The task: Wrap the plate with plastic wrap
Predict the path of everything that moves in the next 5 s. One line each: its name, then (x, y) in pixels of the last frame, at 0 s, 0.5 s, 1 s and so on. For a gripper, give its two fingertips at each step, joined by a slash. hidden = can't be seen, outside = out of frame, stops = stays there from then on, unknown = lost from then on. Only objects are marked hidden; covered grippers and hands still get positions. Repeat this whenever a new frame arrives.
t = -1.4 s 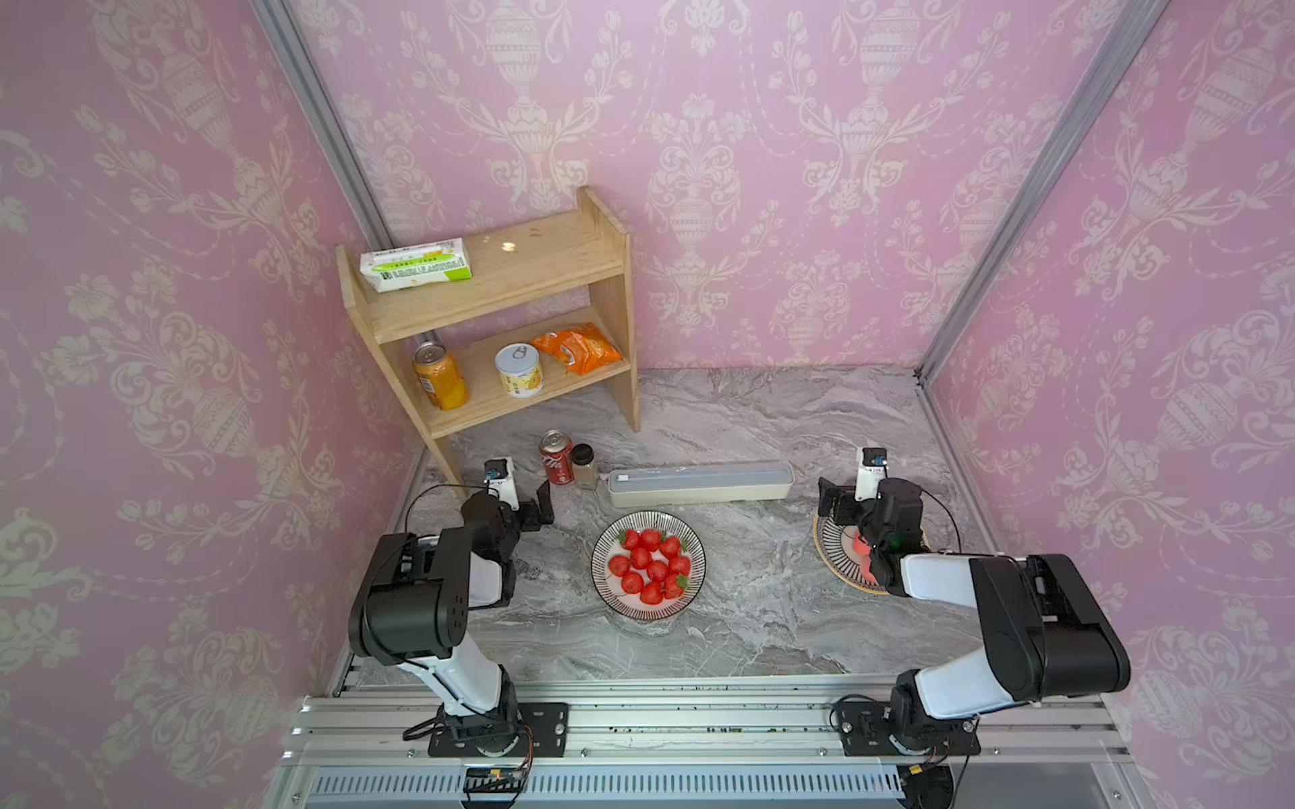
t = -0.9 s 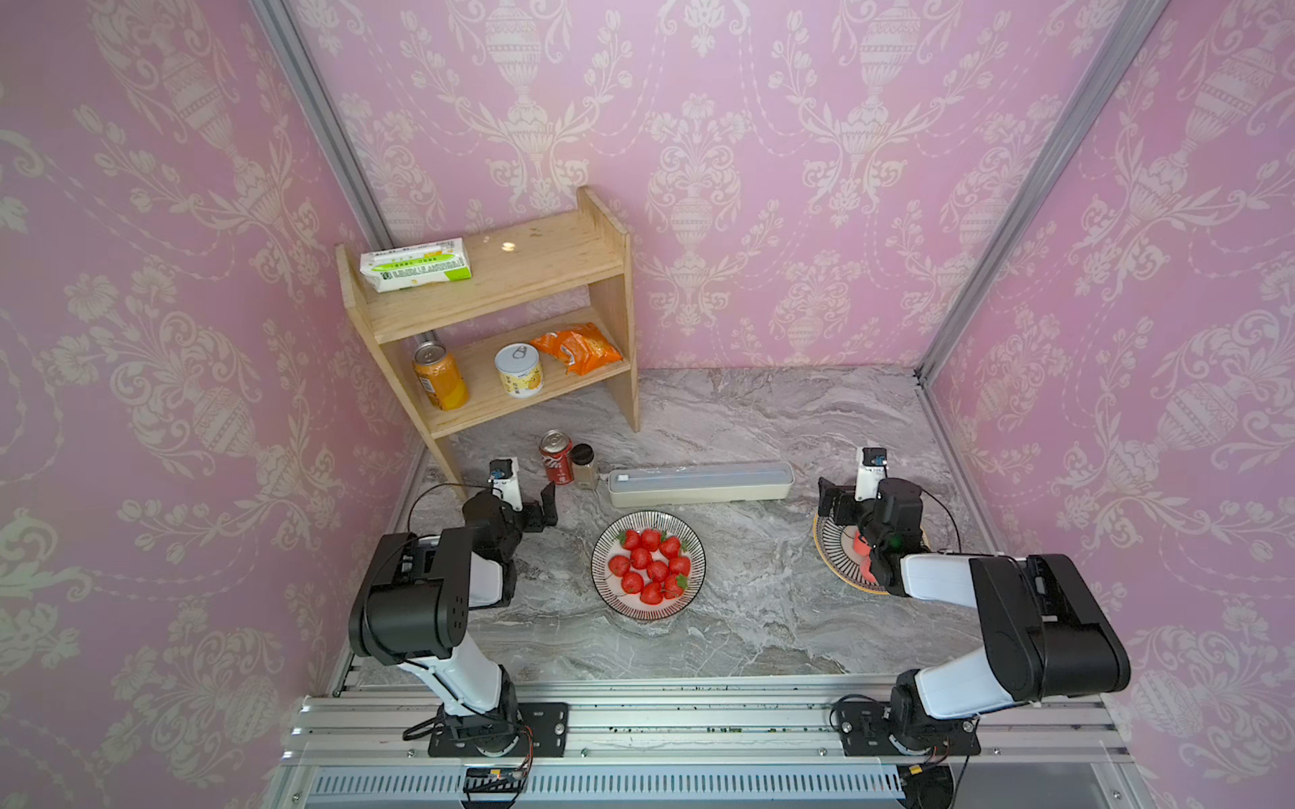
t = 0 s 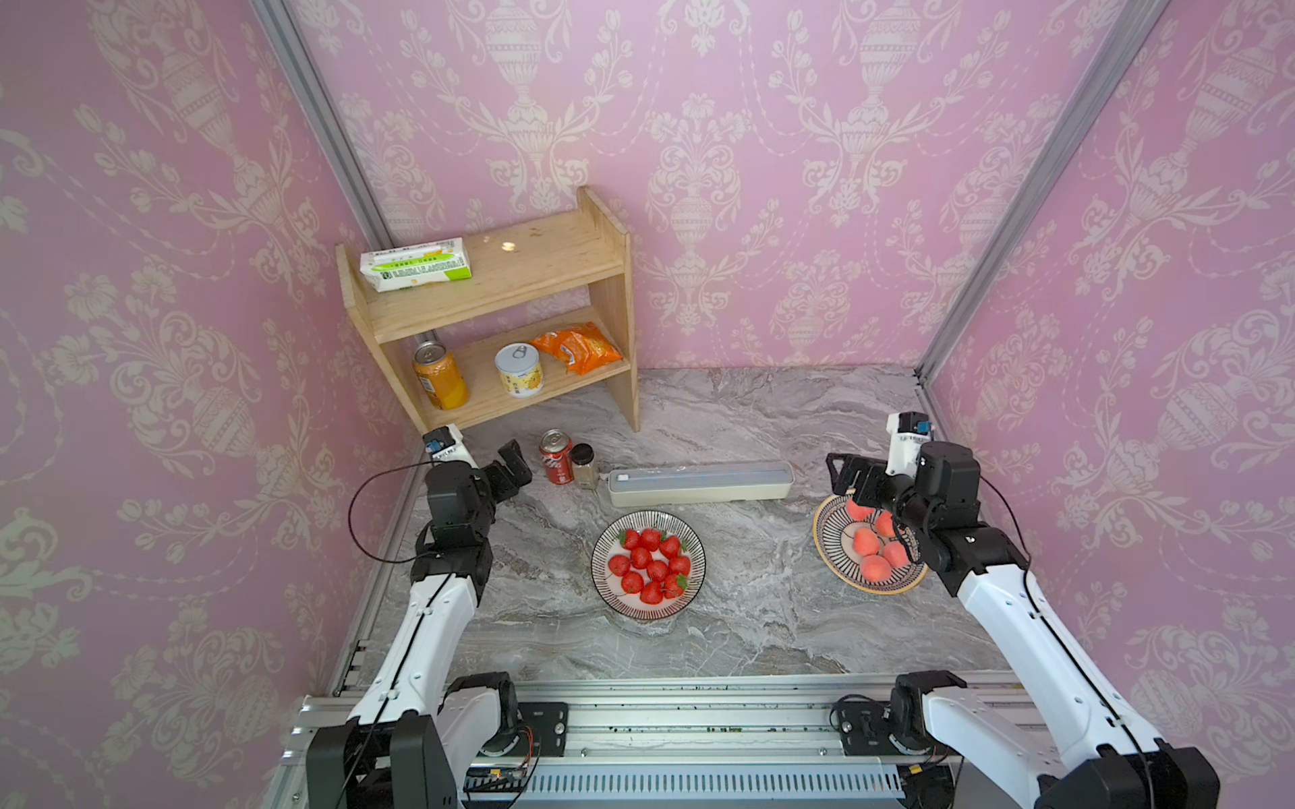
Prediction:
plate of strawberries: (650, 564) (650, 564) (650, 564) (671, 553) (689, 545) stops
robot's left gripper: (469, 465)/(515, 443) (522, 560)/(565, 533) (589, 589)/(621, 557) (633, 588)/(665, 559) (651, 569)/(685, 544) (593, 497)/(631, 478) (592, 474)/(620, 462) (605, 434)/(616, 439) (627, 451)/(634, 459) (625, 460)/(634, 469) (622, 461)/(631, 471)
robot's right gripper: (829, 455)/(876, 464) (757, 531)/(797, 537) (739, 537)/(779, 546) (733, 529)/(773, 538) (749, 492)/(789, 504) (761, 461)/(800, 475) (746, 476)/(779, 492) (761, 474)/(800, 481) (779, 475)/(822, 478) (783, 487)/(827, 490) (783, 487)/(827, 491)

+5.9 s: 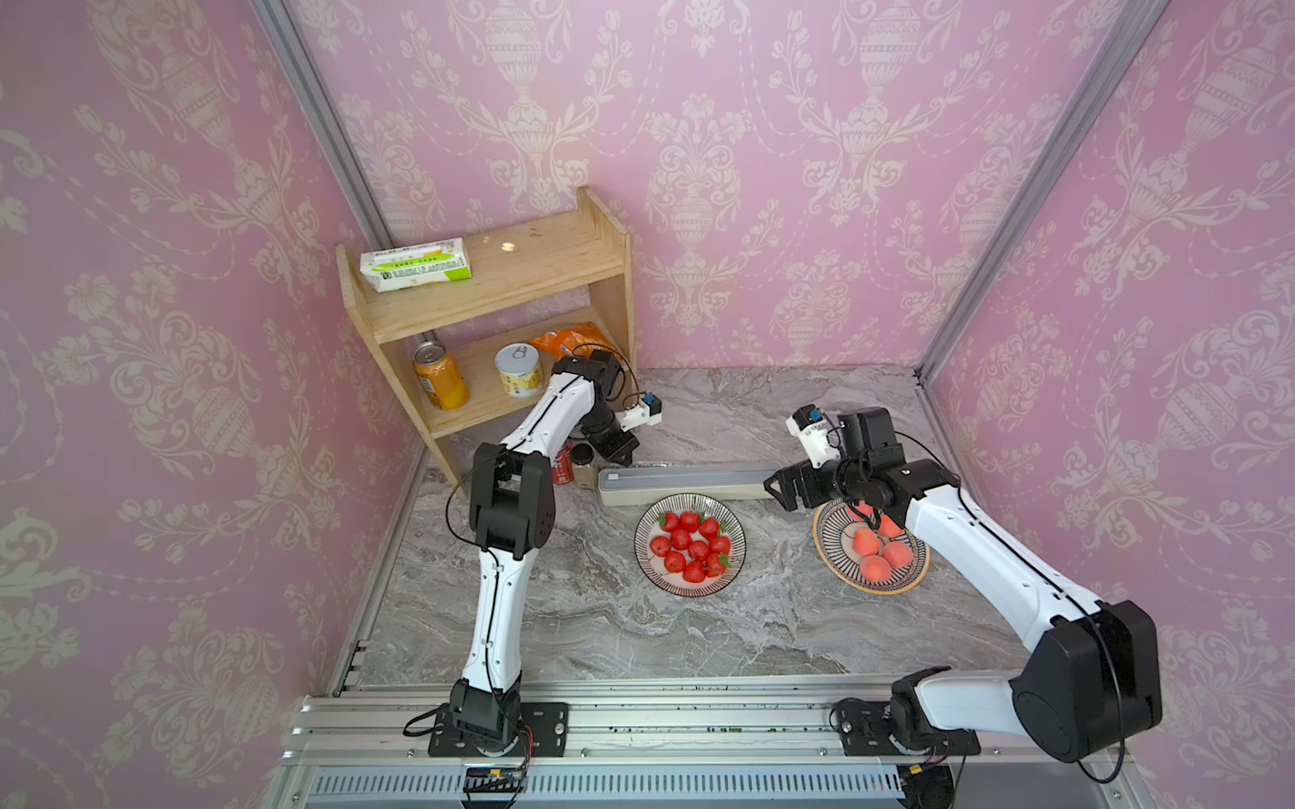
robot's right gripper: (766, 485)/(806, 469) (718, 467)/(734, 445) (683, 465)/(697, 442) (666, 468)/(676, 447) (669, 466)/(677, 447) (676, 466)/(681, 450) (694, 461)/(699, 446) (727, 461)/(733, 446) (738, 464)/(745, 449) (738, 465)/(745, 452) (739, 463)/(739, 463)

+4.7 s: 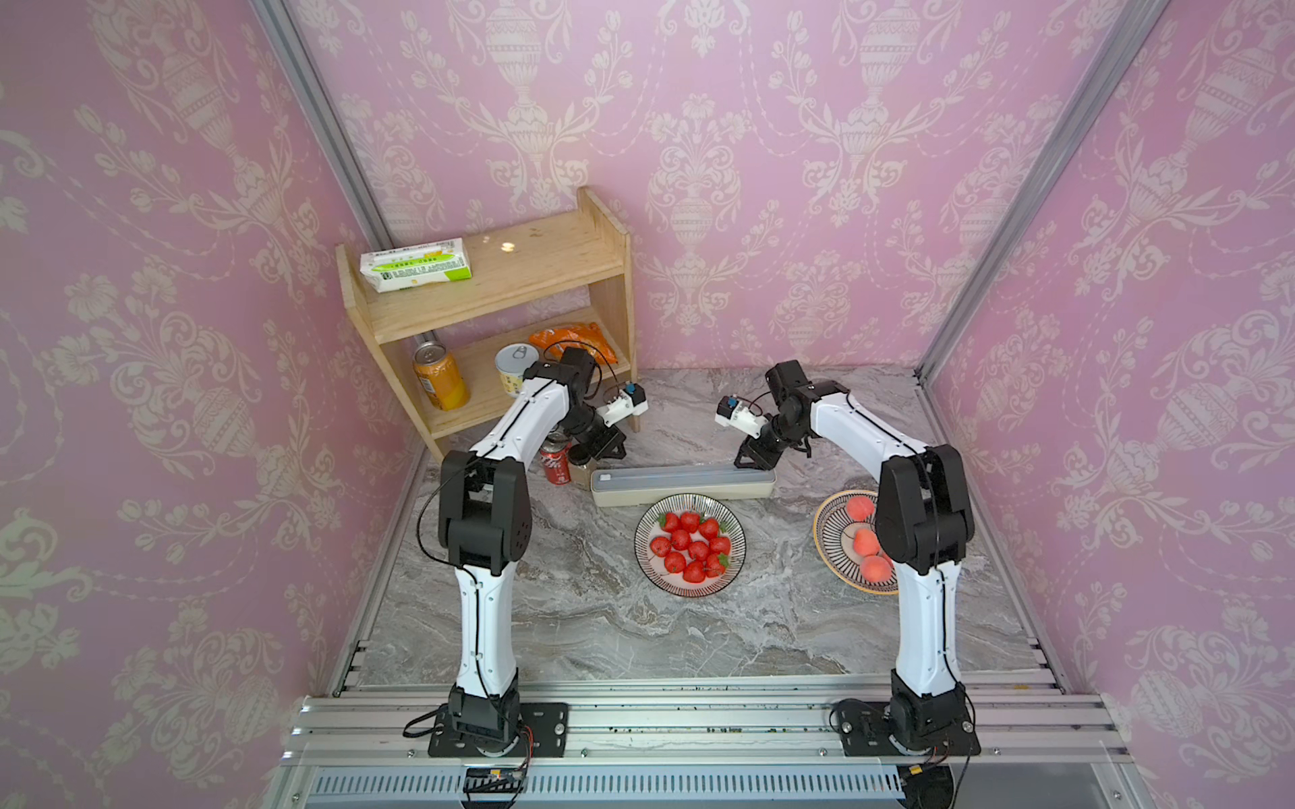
clear plastic wrap sheet: hidden (680, 467) (684, 463) (694, 451) (698, 449) (698, 449) (698, 449) (700, 445) (700, 441) stops
robot's left gripper: (622, 455)/(622, 455) (621, 453)/(621, 453) (624, 447)/(624, 447) (627, 437)/(627, 438) (629, 430)/(629, 430) (629, 428)/(630, 429) (631, 427)/(631, 428) (632, 420)/(633, 420) (632, 413)/(633, 413) (633, 404)/(633, 404) (632, 400)/(632, 400)
robot's right gripper: (737, 465)/(743, 455) (743, 462)/(743, 461) (751, 453)/(751, 453) (761, 439)/(761, 439) (765, 437)/(765, 437) (765, 435)/(765, 435) (766, 430)/(767, 429) (768, 423)/(768, 423) (770, 416)/(770, 416) (774, 405)/(774, 405) (774, 405)/(774, 404)

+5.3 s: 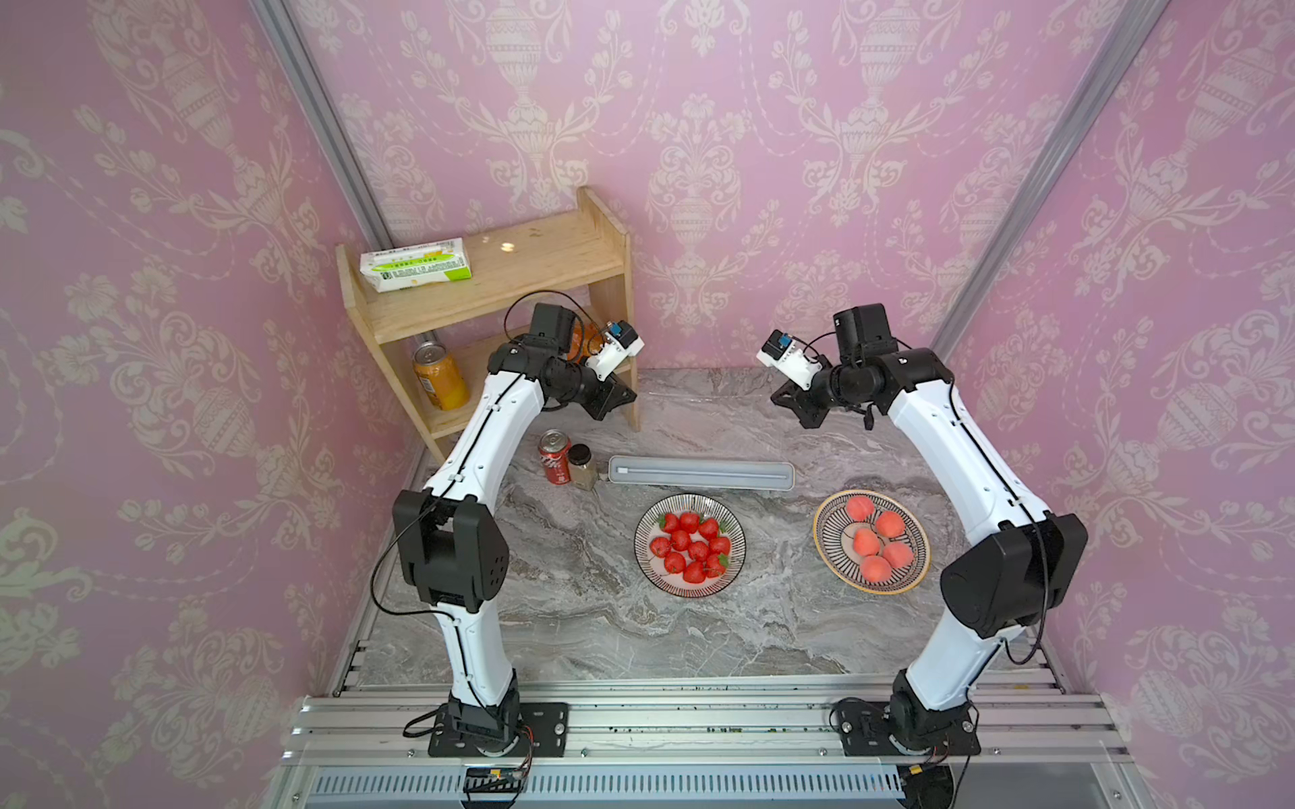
robot's left gripper: (632, 396)/(633, 397) (633, 389)/(633, 389) (633, 377)/(633, 377) (632, 364)/(633, 364) (632, 364)/(633, 365) (632, 356)/(632, 356) (632, 352)/(632, 353) (631, 346)/(631, 346) (630, 340)/(630, 340) (628, 386)/(628, 387) (627, 454)/(627, 454)
robot's right gripper: (775, 399)/(775, 399) (776, 391)/(777, 391) (778, 384)/(778, 383) (783, 376)/(784, 376) (782, 377)/(782, 376) (784, 367)/(785, 366) (784, 366)/(785, 365) (785, 358)/(785, 358) (787, 351)/(788, 350) (784, 391)/(784, 391) (778, 446)/(778, 445)

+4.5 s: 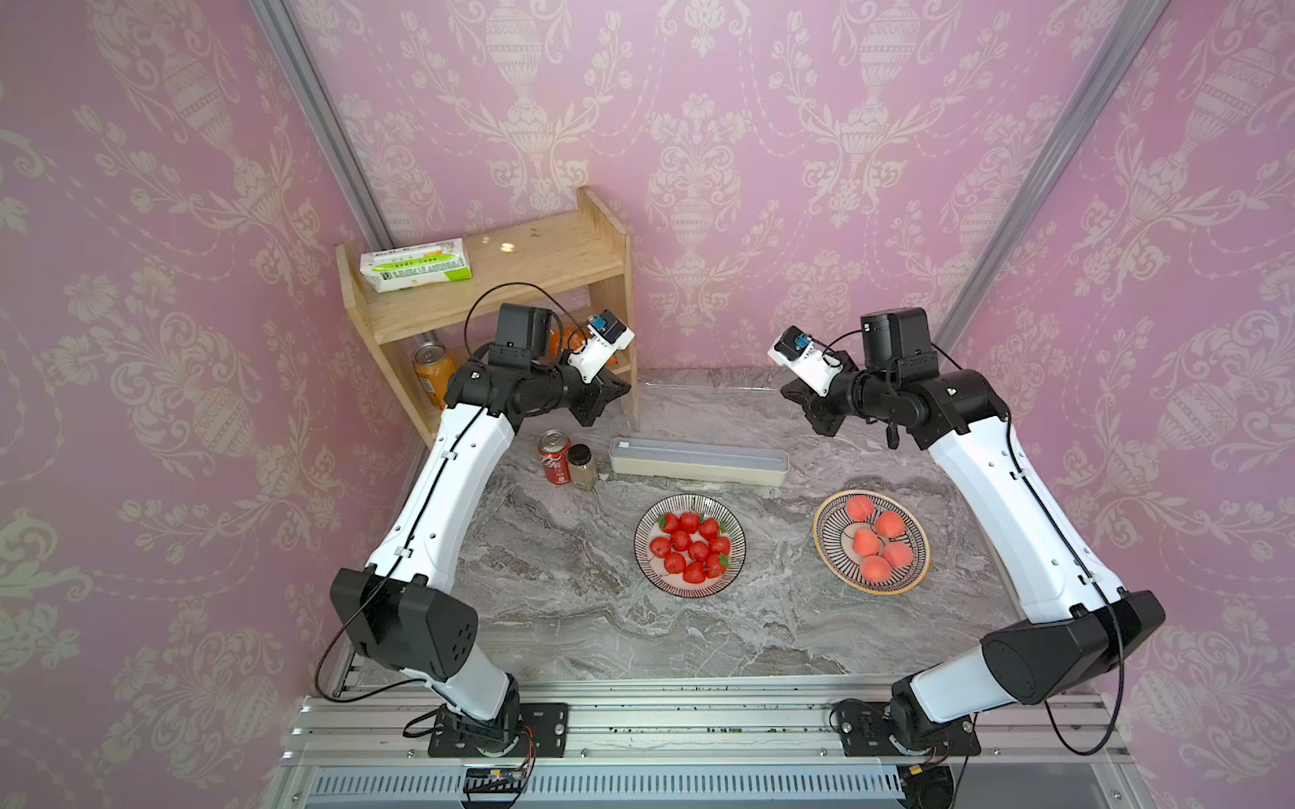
clear plastic wrap sheet: (702, 419) (701, 454) (698, 490) (694, 521) (694, 535) stops
robot's left gripper: (628, 386)/(628, 387) (627, 454)/(627, 454) (625, 522)/(626, 522) (624, 557)/(625, 558) (618, 592)/(619, 592) (620, 606)/(621, 606) (623, 606)/(624, 606) (627, 591)/(627, 591) (636, 569)/(637, 569) (595, 545)/(620, 547) (614, 586)/(651, 560)
robot's right gripper: (784, 391)/(784, 391) (778, 446)/(778, 445) (770, 539)/(770, 538) (770, 583)/(770, 583) (769, 608)/(769, 608) (766, 616)/(767, 616) (764, 608)/(765, 608) (763, 592)/(763, 592) (756, 580)/(757, 580) (765, 563)/(804, 560) (741, 583)/(778, 612)

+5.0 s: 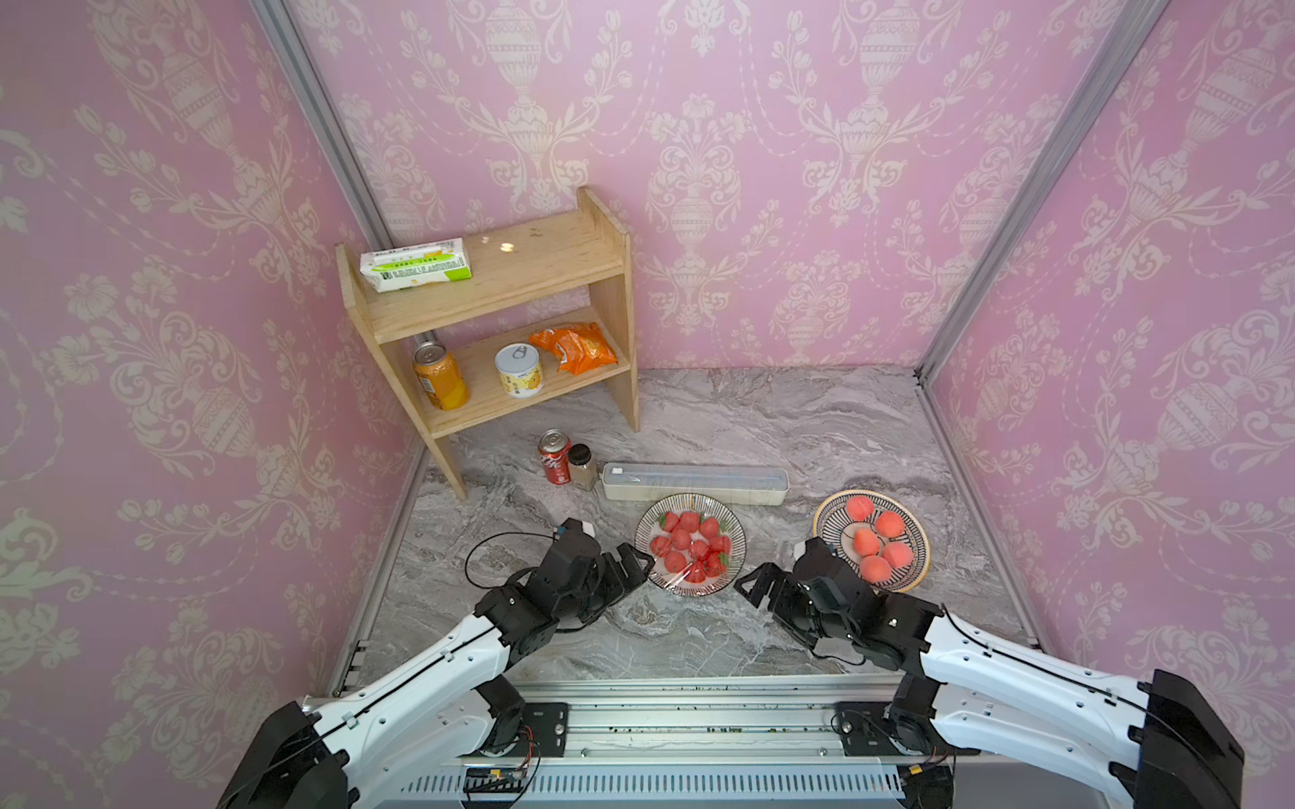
robot's left gripper: (616, 589)/(652, 562) (653, 592)/(673, 552) (663, 589)/(679, 547) (652, 576)/(665, 533) (646, 560)/(659, 518) (645, 549)/(661, 509) (642, 544)/(660, 505) (638, 536)/(659, 499) (645, 540)/(667, 504) (623, 545)/(650, 511) (628, 541)/(642, 530)
robot's right gripper: (737, 583)/(773, 613) (704, 564)/(728, 602) (691, 564)/(713, 603) (706, 543)/(727, 583) (712, 532)/(736, 570) (710, 524)/(738, 559) (714, 525)/(746, 558) (722, 526)/(757, 554) (706, 521)/(740, 547) (727, 529)/(763, 555) (748, 530)/(787, 555)

